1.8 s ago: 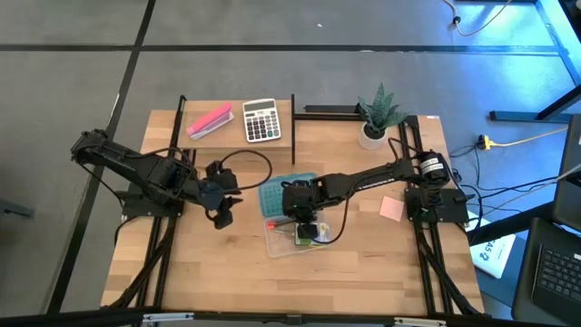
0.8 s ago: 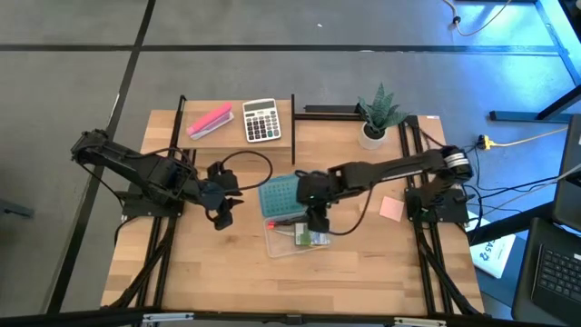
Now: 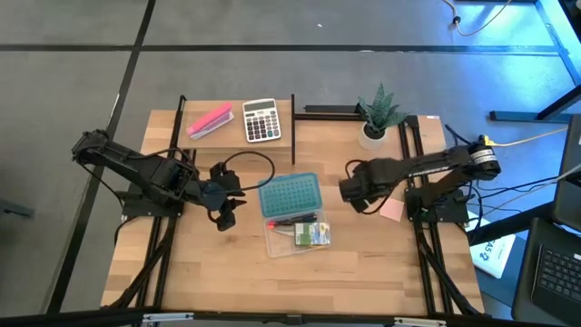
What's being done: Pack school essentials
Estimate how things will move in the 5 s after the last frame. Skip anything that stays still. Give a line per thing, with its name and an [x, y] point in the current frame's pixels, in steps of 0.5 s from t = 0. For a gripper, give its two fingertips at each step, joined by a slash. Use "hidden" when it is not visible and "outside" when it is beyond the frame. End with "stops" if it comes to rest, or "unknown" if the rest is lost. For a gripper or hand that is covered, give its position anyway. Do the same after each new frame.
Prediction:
pink sticky note pad: [391, 209] [391, 209] [387, 211] [374, 216] [358, 223] [358, 223] hidden hidden hidden hidden hidden
robot's right gripper: [372, 193]/[379, 188] [393, 202]/[400, 198] [388, 210]/[395, 206] [364, 217]/[370, 214] [352, 224]/[357, 219] [349, 224]/[351, 217] [352, 225]/[354, 218] [352, 225]/[353, 218] [350, 223]/[352, 212] [350, 230]/[353, 208] [349, 237]/[352, 216]

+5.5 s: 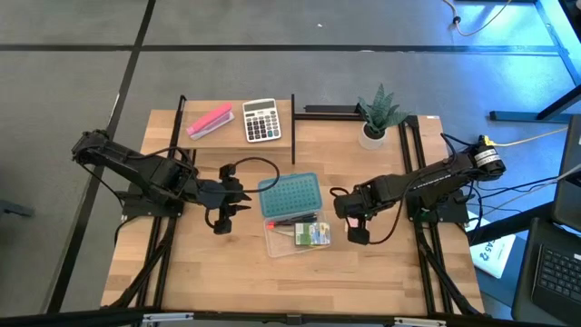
pink sticky note pad: [357, 222] [356, 221] [356, 221] [356, 221] [355, 221] [355, 221] [354, 220] [341, 217] [310, 220] [299, 226] [287, 232]
robot's right gripper: [350, 233]/[353, 211] [353, 232]/[355, 209] [352, 232]/[354, 211] [352, 235]/[355, 214] [352, 234]/[354, 213] [352, 233]/[354, 213] [351, 233]/[354, 214] [335, 230]/[338, 210] [307, 227]/[309, 206] [284, 237]/[283, 215] [281, 245]/[278, 224]

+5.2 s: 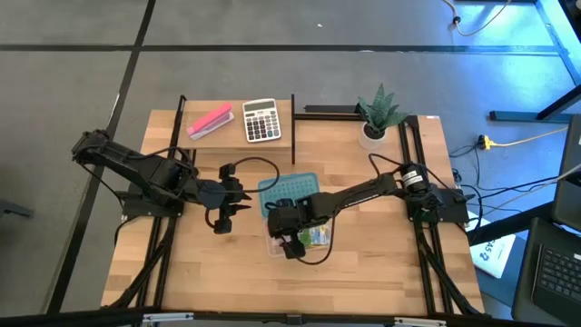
robot's right gripper: [280, 245]/[277, 225] [279, 245]/[276, 225] [279, 245]/[276, 225] [280, 247]/[277, 224] [282, 246]/[279, 222] [287, 236]/[287, 212] [301, 217]/[301, 192] [319, 194]/[325, 173] [326, 188]/[336, 169] [325, 187]/[336, 169] [323, 191]/[334, 175]

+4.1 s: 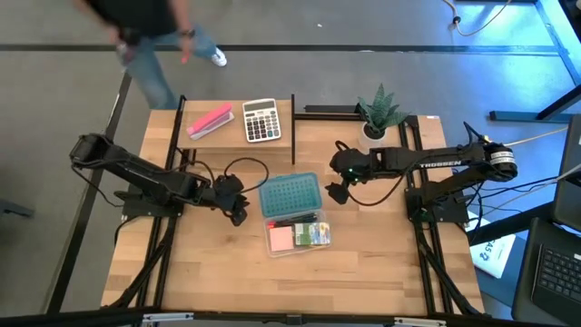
robot's left gripper: [247, 200]/[249, 204] [255, 204]/[257, 208] [258, 200]/[260, 204] [257, 200]/[259, 204] [258, 197]/[260, 201] [258, 196]/[260, 199] [251, 188]/[254, 190] [252, 190]/[255, 192] [257, 186]/[261, 189] [264, 187]/[267, 190] [267, 191]/[270, 195]
robot's right gripper: [326, 188]/[336, 170] [325, 187]/[336, 169] [323, 195]/[335, 180] [322, 216]/[335, 201] [321, 222]/[334, 207] [322, 220]/[332, 208] [320, 218]/[328, 209] stops

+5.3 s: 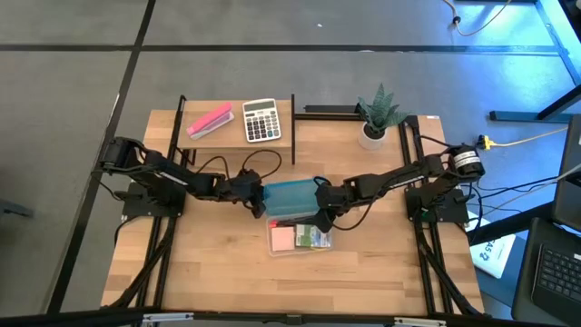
pink sticky note pad: [283, 239] [284, 240] [286, 241] [288, 243] [290, 244] [292, 246] [293, 248] hidden hidden hidden hidden
clear pencil box with teal lid: [297, 216] [297, 218] [299, 219] [302, 221] [305, 222] [308, 228] [310, 235] [310, 238] stops
robot's left gripper: [270, 191]/[272, 195] [271, 191]/[273, 195] [272, 191]/[274, 195] [272, 191]/[274, 195] [275, 192]/[277, 196] [280, 200]/[281, 205] [283, 213]/[283, 218] [281, 222]/[280, 227] [283, 229]/[281, 234] [281, 228]/[280, 232] [285, 240]/[285, 240]
robot's right gripper: [319, 217]/[323, 212] [320, 219]/[324, 214] [319, 221]/[326, 212] [323, 215]/[330, 207] [325, 211]/[331, 203] [321, 199]/[327, 191] [321, 195]/[327, 187] [322, 199]/[327, 191] [321, 230]/[325, 219] [323, 236]/[325, 227] [327, 240]/[327, 239]

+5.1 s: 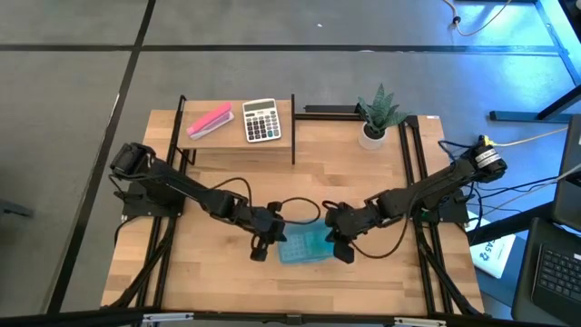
clear pencil box with teal lid: [310, 240] [308, 242] [307, 239] [304, 231] stops
robot's left gripper: [286, 241]/[286, 241] [286, 243]/[286, 243] [285, 244]/[285, 244] [281, 230]/[281, 230] [262, 202]/[262, 202] [237, 185]/[237, 185] [226, 179]/[226, 179] [221, 174]/[221, 174] [220, 171]/[220, 171] [228, 179]/[228, 179] [228, 179]/[228, 179]
robot's right gripper: [326, 240]/[326, 240] [326, 247]/[326, 247] [325, 246]/[325, 245] [325, 234]/[325, 233] [331, 212]/[331, 212] [353, 189]/[353, 189] [364, 185]/[364, 185] [375, 183]/[375, 183] [378, 186]/[378, 186] [366, 192]/[366, 192] [365, 186]/[365, 186]

